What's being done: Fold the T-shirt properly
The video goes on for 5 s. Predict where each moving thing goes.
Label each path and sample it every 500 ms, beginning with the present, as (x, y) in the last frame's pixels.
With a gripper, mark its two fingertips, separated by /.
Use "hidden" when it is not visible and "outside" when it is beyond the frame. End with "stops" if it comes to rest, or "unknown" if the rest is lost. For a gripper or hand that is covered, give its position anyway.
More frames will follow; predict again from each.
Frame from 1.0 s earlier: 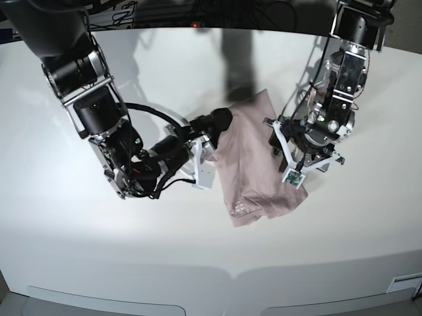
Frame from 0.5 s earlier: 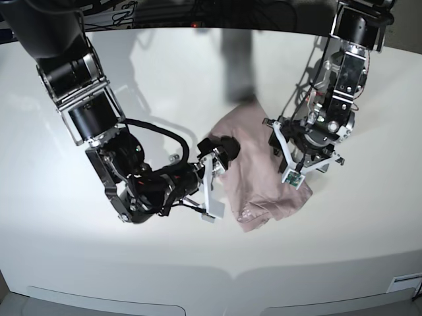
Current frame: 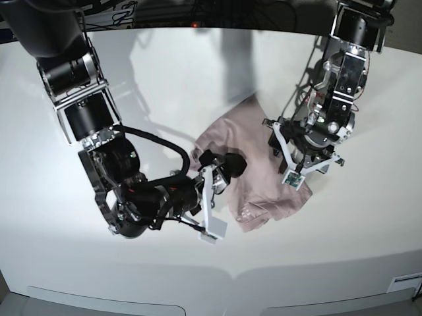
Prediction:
pink T-shirt: (253, 165) (253, 165) (253, 165) (255, 163) (255, 163) (255, 163) (257, 166) (283, 178) (284, 170) stops
robot's left gripper: (295, 164)/(275, 152) (295, 166)/(276, 154) (296, 167)/(276, 155) (302, 185)/(282, 172) (305, 192)/(286, 179) (276, 200)/(254, 187) (251, 141)/(231, 129) (289, 146)/(270, 134) (284, 179)/(262, 163) (261, 219)/(239, 207) (265, 181)/(245, 171)
robot's right gripper: (239, 168)/(227, 186) (206, 214)/(189, 233) (189, 169)/(174, 188) (207, 136)/(192, 155) (225, 138)/(210, 158) (188, 210)/(167, 230) (122, 237)/(99, 247) (115, 236)/(92, 247) (116, 236)/(93, 246) (118, 227)/(95, 237) (119, 223)/(97, 234)

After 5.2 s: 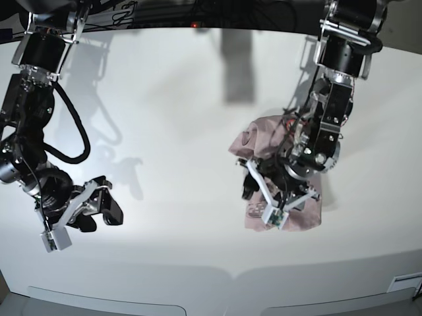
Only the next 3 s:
robot's left gripper: (265, 200)/(244, 189) (325, 244)/(299, 235) (394, 147)/(369, 140) (389, 13)/(366, 3) outside outside outside
robot's right gripper: (119, 223)/(97, 234) (123, 201)/(101, 214) (96, 112)/(74, 126) outside/(68, 8) outside outside outside

